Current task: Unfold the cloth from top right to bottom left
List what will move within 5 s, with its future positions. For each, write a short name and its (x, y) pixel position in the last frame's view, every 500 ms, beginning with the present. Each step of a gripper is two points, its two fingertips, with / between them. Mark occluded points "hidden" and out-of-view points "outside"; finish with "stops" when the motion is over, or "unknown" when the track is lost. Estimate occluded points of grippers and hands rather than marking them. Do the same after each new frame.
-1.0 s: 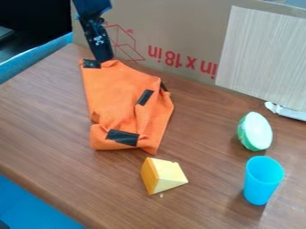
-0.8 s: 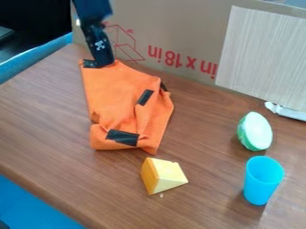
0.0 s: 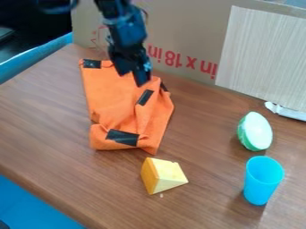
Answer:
orange cloth with black tape: (127, 105) (127, 105) (127, 105) (126, 105) (125, 106) (125, 106) (125, 105) (118, 104) (98, 105) (90, 116) (90, 117)
black robot gripper: (142, 84)/(123, 74) (149, 98)/(131, 87) (153, 104)/(136, 93) (152, 100)/(139, 93) (150, 97)/(142, 93) (147, 89)/(142, 89) (136, 64)/(131, 65) (92, 36)/(87, 38) (55, 31)/(49, 33) outside outside

